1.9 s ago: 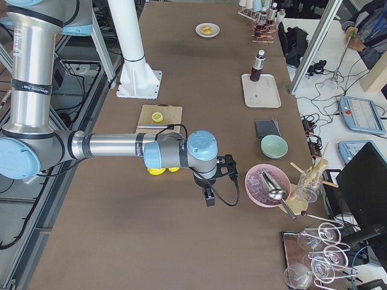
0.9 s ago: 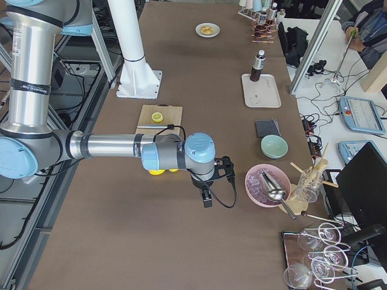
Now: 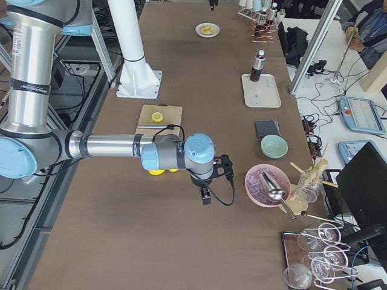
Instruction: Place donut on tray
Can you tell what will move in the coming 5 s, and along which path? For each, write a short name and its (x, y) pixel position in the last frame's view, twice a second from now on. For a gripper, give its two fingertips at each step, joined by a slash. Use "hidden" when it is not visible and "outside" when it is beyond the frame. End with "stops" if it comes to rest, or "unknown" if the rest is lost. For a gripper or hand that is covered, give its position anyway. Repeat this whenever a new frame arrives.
white round plate: (207, 30) (207, 30) (207, 30) (208, 30) (209, 31) (211, 32) (211, 36) (208, 46) (205, 57) hidden hidden
golden donut: (207, 30) (207, 30) (207, 30) (207, 30) (208, 31) (210, 32) (209, 36) (207, 46) (204, 56) hidden hidden
left gripper: (212, 11)/(212, 8) (211, 16)/(211, 13) (210, 22)/(210, 19) (209, 26)/(209, 23) (210, 26)/(210, 24) (211, 26)/(211, 24) (210, 30)/(210, 28) (205, 40)/(205, 38) (200, 50)/(200, 48) (197, 56)/(197, 54) (194, 60)/(194, 58)
right gripper: (207, 204)/(206, 199) (205, 205)/(204, 200) (204, 205)/(203, 200) (204, 203)/(204, 198) (208, 195)/(207, 190) (212, 188)/(211, 183) (214, 174)/(213, 170) (213, 151)/(212, 146) (211, 127)/(211, 123) (206, 113)/(206, 109) (200, 102)/(200, 99)

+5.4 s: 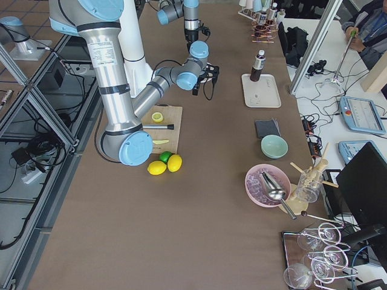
white round plate: hidden hidden hidden (199, 75) (198, 74) (204, 77) (218, 81) (237, 87) (256, 92) (259, 92) (262, 92)
golden donut: hidden hidden hidden (198, 74) (198, 73) (203, 75) (218, 80) (237, 85) (257, 91) (260, 91) (263, 91)
left gripper: (192, 63)/(192, 61) (192, 63)/(192, 61) (192, 64)/(192, 62) (192, 64)/(192, 62) (192, 64)/(192, 61) (194, 60)/(194, 57) (195, 57)/(193, 53) (196, 55)/(192, 50) (196, 52)/(191, 48) (197, 48)/(193, 44) (197, 44)/(195, 40)
right gripper: (195, 95)/(195, 91) (194, 92)/(194, 89) (193, 90)/(193, 86) (192, 87)/(192, 84) (192, 87)/(192, 84) (196, 89)/(196, 87) (209, 91)/(209, 90) (227, 94)/(226, 92) (244, 96)/(242, 94) (246, 95)/(245, 93) (248, 95)/(247, 92)

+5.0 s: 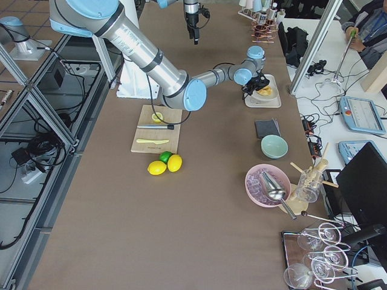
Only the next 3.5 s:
left gripper: (197, 44)/(195, 41) (199, 38)/(198, 34) (203, 31)/(202, 27) (206, 23)/(206, 20) (208, 16)/(208, 13) (208, 9)/(208, 6) outside outside
right gripper: (249, 95)/(247, 92) (248, 97)/(245, 92) (242, 118)/(239, 114) (236, 141)/(233, 137) (230, 163)/(228, 160) (224, 186)/(224, 181) (224, 191)/(224, 186) (225, 194)/(225, 188)

